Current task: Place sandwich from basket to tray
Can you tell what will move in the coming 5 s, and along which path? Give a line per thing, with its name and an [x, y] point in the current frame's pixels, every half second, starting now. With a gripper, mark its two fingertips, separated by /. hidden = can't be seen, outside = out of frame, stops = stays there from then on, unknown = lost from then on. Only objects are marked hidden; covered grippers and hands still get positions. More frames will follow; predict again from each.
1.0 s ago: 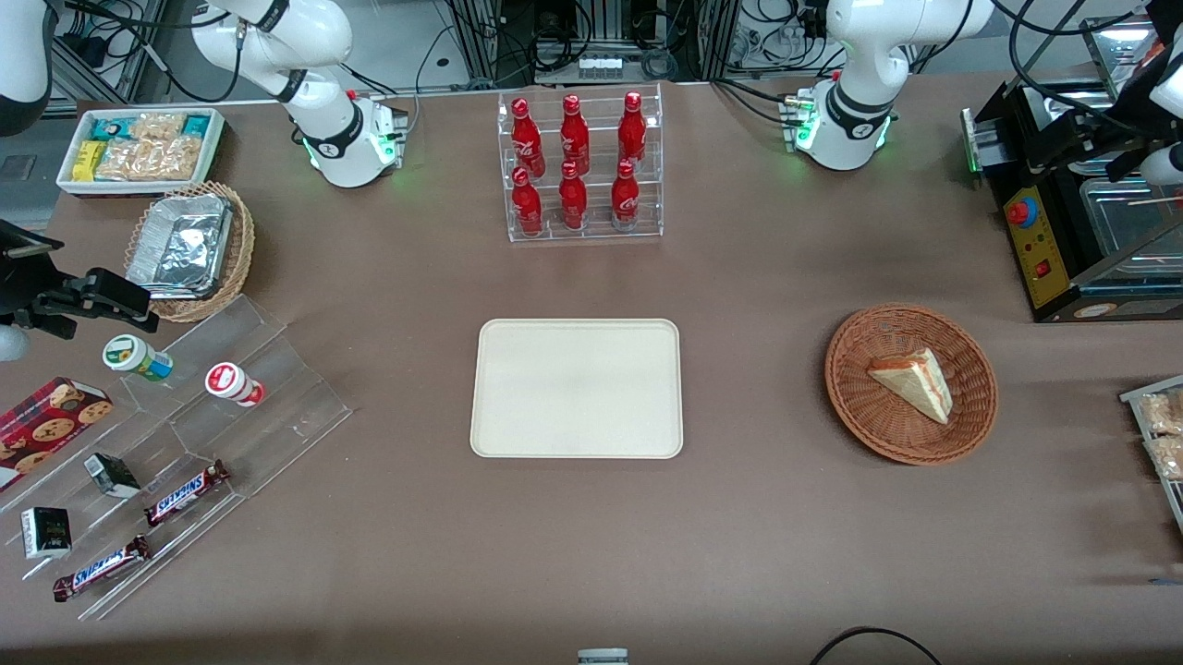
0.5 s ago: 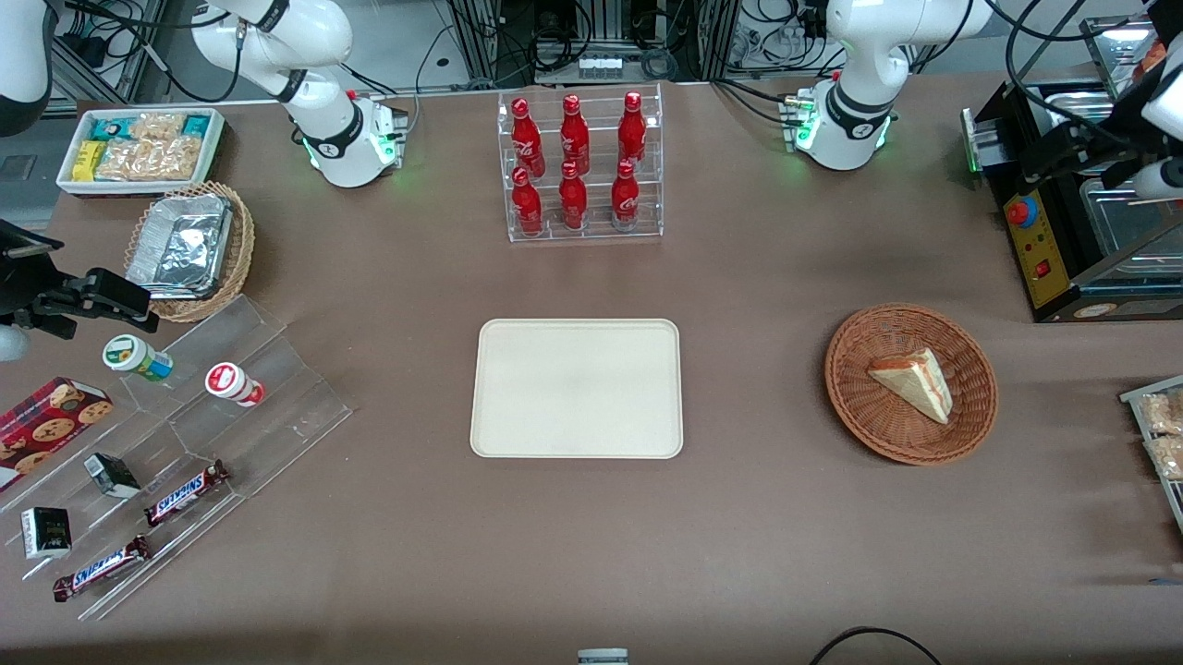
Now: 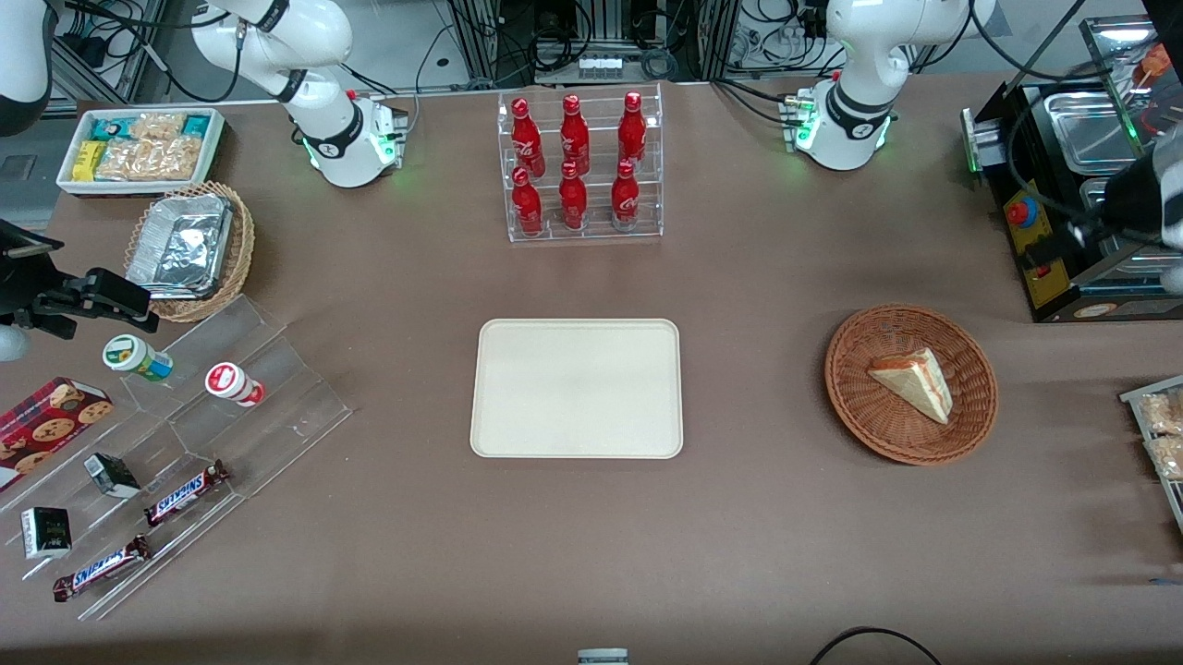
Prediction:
triangular sandwich: [917, 382] [917, 382] [917, 382] [917, 382] [917, 384] [918, 379] [921, 368] [870, 360] [783, 352] [679, 366] [640, 376]
gripper: [1024, 265]/[1081, 232] [972, 352]/[1007, 309] [940, 384]/[967, 341] [911, 387]/[938, 346] [907, 383]/[934, 343] [907, 377]/[923, 353] [922, 359]/[931, 348] [887, 336]/[895, 329] [782, 318]/[792, 313] [670, 330]/[680, 328] [633, 345]/[643, 343]

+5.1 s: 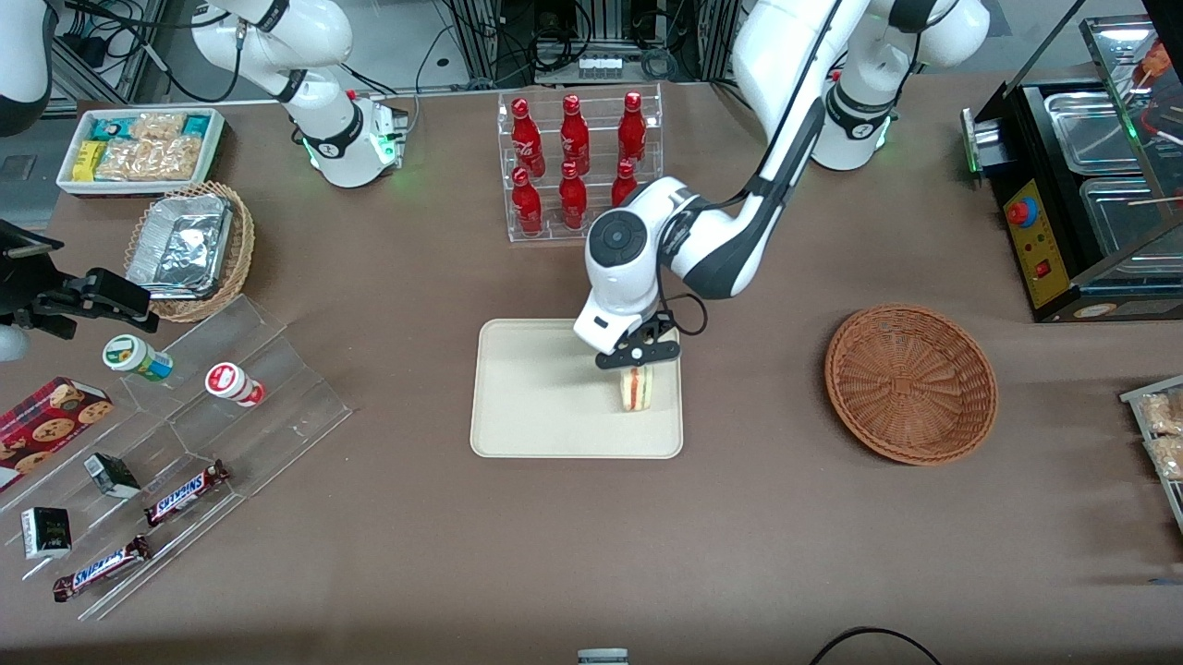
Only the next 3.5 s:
gripper: [631, 346]/[641, 345] [637, 355]/[646, 353] [628, 357]/[655, 353] [609, 359]/[659, 348] [642, 324]/[697, 306] [733, 302]/[794, 276] [880, 267]/[950, 242] [1006, 205]/[1078, 185]

